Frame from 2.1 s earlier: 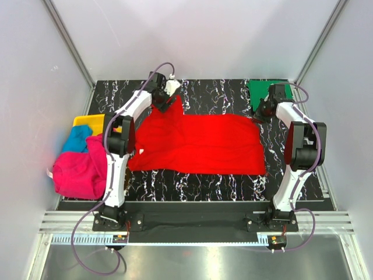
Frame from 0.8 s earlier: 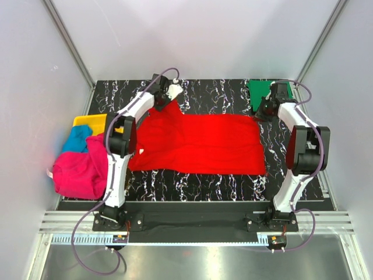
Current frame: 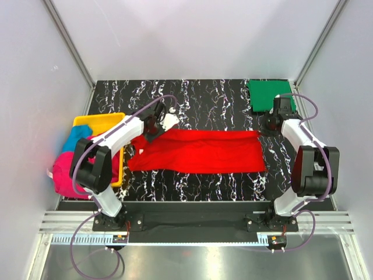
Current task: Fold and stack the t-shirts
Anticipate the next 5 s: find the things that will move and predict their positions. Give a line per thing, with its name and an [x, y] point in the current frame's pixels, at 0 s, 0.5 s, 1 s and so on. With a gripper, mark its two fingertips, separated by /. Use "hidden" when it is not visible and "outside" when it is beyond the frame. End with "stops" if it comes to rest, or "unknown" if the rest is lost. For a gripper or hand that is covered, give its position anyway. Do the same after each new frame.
red t-shirt: [196, 151] [197, 152] [197, 152] [197, 152] [197, 152] [197, 148] [197, 148] [197, 148] [199, 146] [202, 141] [201, 141]
left gripper: [148, 141]/[153, 138] [150, 153]/[158, 148] [147, 151]/[162, 137] [147, 154]/[162, 141] [148, 156]/[163, 142] [148, 155]/[163, 142] [150, 154]/[165, 140] [143, 166]/[159, 151] [141, 161]/[146, 156] [150, 126]/[154, 123] [154, 121]/[163, 114]
right gripper: [259, 132]/[263, 135] [257, 137]/[261, 140] [258, 143]/[263, 147] [256, 132]/[261, 138] [255, 132]/[260, 136] [257, 125]/[261, 129] [254, 124]/[261, 130] [256, 120]/[267, 126] [255, 130]/[259, 133] [255, 148]/[258, 151] [245, 153]/[251, 157]

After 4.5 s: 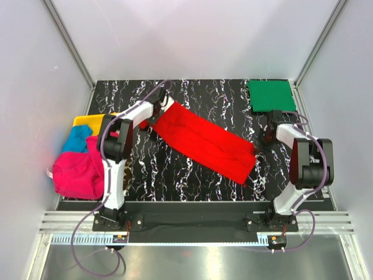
red t-shirt: [202, 141] [201, 141] [199, 142] [198, 142] [196, 145] [192, 151] [191, 154] [191, 154] [191, 154] [192, 151] [195, 145]
left gripper: [150, 124]/[154, 121] [155, 121]/[163, 114] [159, 118]/[172, 107] [163, 124]/[179, 112] [179, 172]/[198, 167] [166, 157]/[183, 147] [158, 128]/[171, 119] [159, 102]/[168, 102] [161, 102]/[167, 101] [163, 105]/[171, 102] [175, 127]/[189, 118]
right gripper: [255, 149]/[258, 152] [245, 153]/[250, 158] [235, 158]/[243, 163] [234, 160]/[241, 167] [232, 175]/[236, 179] [221, 188]/[227, 192] [218, 157]/[229, 162] [213, 104]/[223, 108] [203, 100]/[209, 105] [206, 99]/[212, 104] [218, 97]/[226, 106]

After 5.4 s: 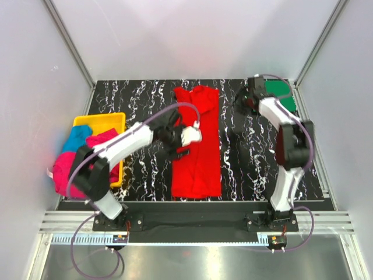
red t-shirt: [196, 143] [196, 143] [195, 147] [195, 149] [194, 143] [194, 133] [194, 129] stops
left gripper: [172, 158]/[189, 152] [165, 196]/[183, 198] [168, 201]/[183, 204] [173, 197]/[181, 199] [172, 179]/[177, 180] [167, 150]/[172, 148] [170, 137]/[176, 134] [172, 133]/[185, 123] [174, 144]/[189, 132] [175, 155]/[190, 143] [173, 166]/[192, 158]
right gripper: [233, 104]/[242, 114] [225, 166]/[236, 171] [220, 185]/[228, 190] [219, 192]/[225, 195] [216, 182]/[220, 184] [214, 154]/[218, 156] [212, 140]/[217, 142] [218, 128]/[228, 133] [209, 139]/[221, 141] [206, 153]/[216, 153] [212, 153]/[222, 156]

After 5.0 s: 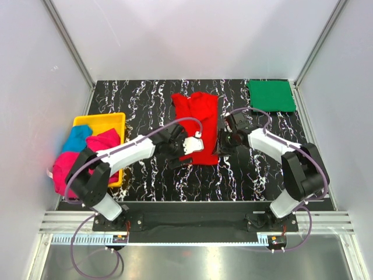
red t-shirt: [194, 129] [194, 129] [194, 133] [194, 147] [197, 153] [197, 149] stops
left gripper: [173, 167]/[192, 160] [172, 166]/[183, 163] [170, 165]/[176, 164] [166, 155]/[172, 153] [171, 137]/[176, 136] [178, 128]/[183, 124] [180, 123]/[192, 110] [185, 125]/[194, 118] [186, 128]/[192, 125] [183, 130]/[190, 125] [179, 131]/[188, 120]
right gripper: [213, 153]/[222, 156] [213, 160]/[219, 161] [216, 165]/[220, 165] [219, 162]/[223, 162] [224, 150]/[228, 151] [225, 140]/[229, 143] [225, 133]/[234, 142] [218, 139]/[228, 143] [218, 136]/[228, 141] [219, 138]/[228, 143] [217, 149]/[226, 152]

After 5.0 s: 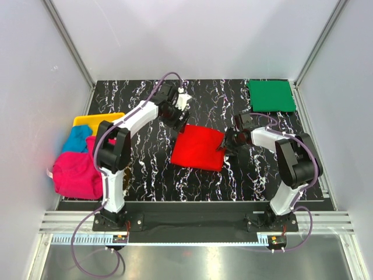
red t-shirt: [199, 148] [203, 138] [228, 111] [248, 98] [259, 95] [264, 91] [270, 87] [278, 83] [277, 88] stops
left gripper: [179, 131]/[188, 120] [169, 124]/[178, 110] [164, 123]/[173, 108] [163, 121]/[173, 107] [163, 121]/[173, 107] [162, 122]/[172, 108] [162, 122]/[171, 108] stops
right gripper: [217, 149]/[226, 152] [222, 131]/[227, 133] [243, 106]/[249, 109] [258, 88]/[263, 90] [272, 87]/[276, 89] [277, 82]/[281, 84] [282, 78]/[287, 80] [291, 76]/[295, 78] [287, 84]/[295, 85] [286, 88]/[294, 90] [288, 90]/[294, 93]

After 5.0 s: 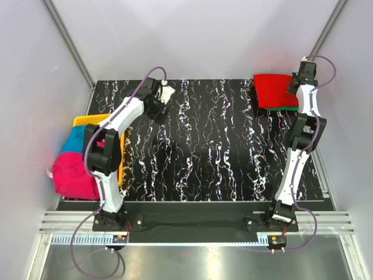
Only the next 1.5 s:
left gripper: [160, 124]/[170, 110] [153, 127]/[163, 114] [136, 152]/[145, 137] [130, 162]/[139, 153]
right gripper: [288, 90]/[294, 93] [282, 90]/[294, 96] [269, 112]/[280, 118] [257, 139]/[269, 148]

